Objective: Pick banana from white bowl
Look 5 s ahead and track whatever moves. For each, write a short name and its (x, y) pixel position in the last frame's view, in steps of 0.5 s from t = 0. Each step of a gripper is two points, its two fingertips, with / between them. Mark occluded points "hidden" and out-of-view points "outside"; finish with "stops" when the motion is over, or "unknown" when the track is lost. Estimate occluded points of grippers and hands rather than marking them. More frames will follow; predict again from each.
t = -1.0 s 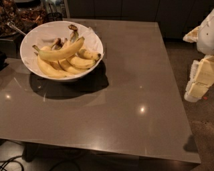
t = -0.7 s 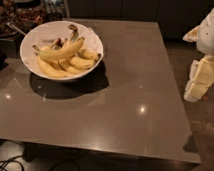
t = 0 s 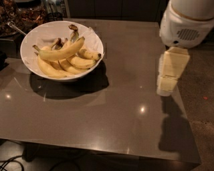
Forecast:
robot gripper: (164, 94)/(162, 83) (142, 86)/(141, 75) (121, 78)/(120, 68) (101, 69)/(100, 58) (87, 65)/(86, 54) (77, 63)/(77, 52) (71, 62)/(71, 51) (67, 61)/(67, 50) (66, 62)/(65, 50) (67, 64)/(65, 51) (69, 65)/(66, 52)

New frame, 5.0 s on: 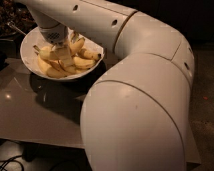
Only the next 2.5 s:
yellow banana: (61, 52) (61, 52) (62, 51) (64, 52) (71, 55) (70, 54)
robot gripper: (69, 65)/(66, 52) (68, 60)/(66, 52) (68, 58)/(66, 52) (69, 59)/(67, 52) (74, 63)/(72, 56) (73, 65)/(72, 57)

